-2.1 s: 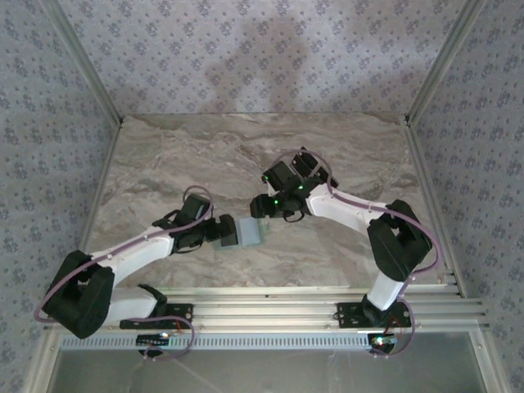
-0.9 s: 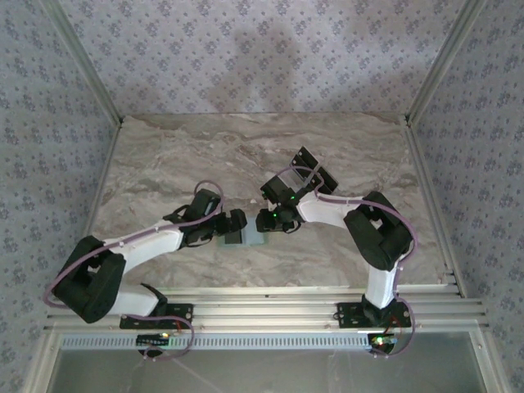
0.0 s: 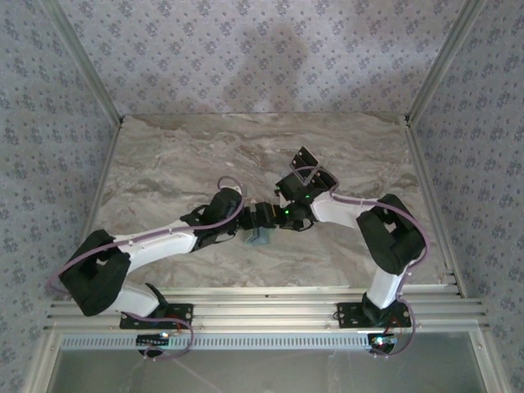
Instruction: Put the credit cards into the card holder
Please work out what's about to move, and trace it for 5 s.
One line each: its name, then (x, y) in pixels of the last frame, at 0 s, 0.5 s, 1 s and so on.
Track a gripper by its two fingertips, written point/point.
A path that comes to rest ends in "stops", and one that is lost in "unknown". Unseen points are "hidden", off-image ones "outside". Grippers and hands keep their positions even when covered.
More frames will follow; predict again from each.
robot's left gripper: (248, 218)/(271, 212) (260, 223)/(284, 218) (265, 222)/(289, 218) (238, 201)/(265, 197) (227, 229)/(255, 229) (227, 236)/(256, 237) (226, 239)/(254, 240) (226, 239)/(254, 240) (226, 239)/(254, 240) (224, 231)/(252, 232) (223, 237)/(251, 237)
robot's right gripper: (266, 224)/(280, 225) (290, 211)/(305, 215) (299, 216)/(314, 221) (282, 219)/(298, 221) (277, 220)/(291, 220) (275, 223)/(288, 222) (274, 222)/(286, 221) (272, 221)/(282, 220) (277, 222)/(278, 222) stops

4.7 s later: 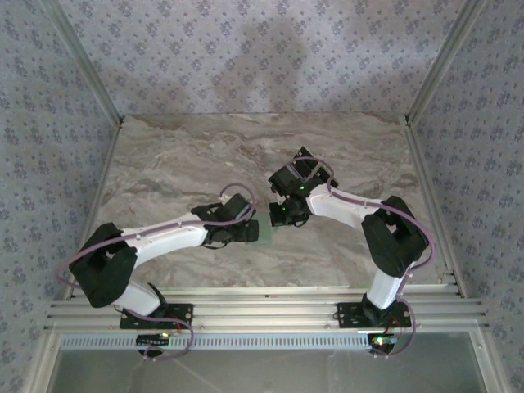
robot's right gripper: (277, 221)/(278, 221) (275, 222)/(276, 222) (267, 218)/(268, 218) (263, 222)/(264, 222) (260, 222)/(261, 222) (260, 222)/(260, 222) (261, 220)/(262, 220) (259, 223)/(259, 223) stops

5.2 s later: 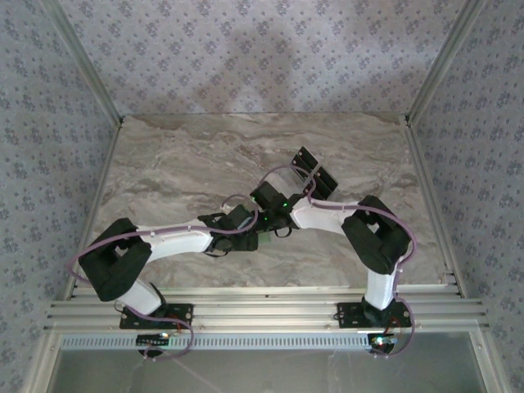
robot's left gripper: (223, 240)/(250, 240) (220, 240)/(248, 240) (217, 239)/(245, 238) (219, 244)/(246, 244) (218, 244)/(245, 243) (217, 244)/(245, 242) (217, 245)/(244, 241) (213, 244)/(240, 239) stops

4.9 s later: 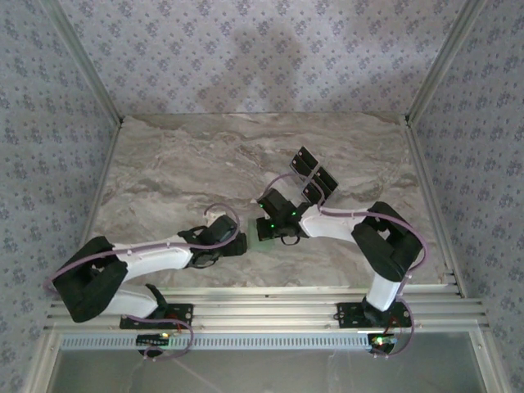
robot's left gripper: (212, 243)/(240, 241) (213, 243)/(240, 241) (214, 243)/(242, 243) (215, 243)/(243, 244) (232, 238)/(259, 239) (230, 238)/(257, 240) (229, 235)/(257, 239) (231, 240)/(258, 245) stops

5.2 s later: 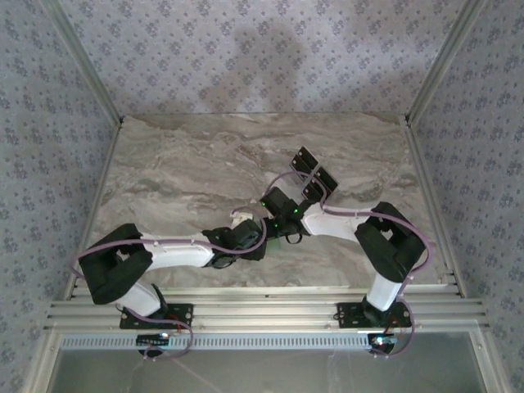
robot's left gripper: (232, 240)/(259, 245) (232, 240)/(259, 245) (231, 241)/(258, 245) (230, 240)/(257, 243) (213, 230)/(240, 223) (200, 236)/(227, 227) (205, 234)/(233, 228) (210, 232)/(238, 227) stops
robot's right gripper: (268, 230)/(268, 230) (267, 231)/(268, 231) (268, 233)/(268, 233) (267, 234)/(268, 234) (263, 237)/(264, 237) (264, 237)/(264, 236) (263, 235)/(264, 235) (261, 232)/(261, 232) (259, 233)/(263, 232) (257, 232)/(271, 228) (271, 226)/(285, 222)

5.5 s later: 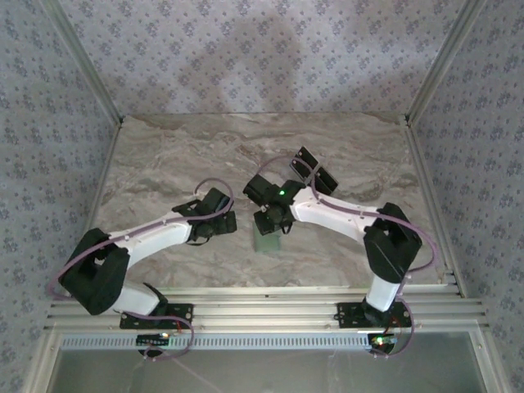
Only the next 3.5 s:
robot's left gripper: (200, 226)/(228, 222) (201, 227)/(228, 222) (202, 228)/(229, 223) (203, 227)/(230, 222) (203, 227)/(230, 222) (203, 227)/(230, 222) (218, 216)/(244, 216) (224, 215)/(249, 217)
robot's right gripper: (265, 227)/(277, 222) (269, 231)/(276, 227) (272, 230)/(274, 229) (268, 230)/(277, 225) (269, 230)/(275, 227) (274, 230)/(274, 229) (281, 231)/(282, 231) (282, 224)/(283, 224)

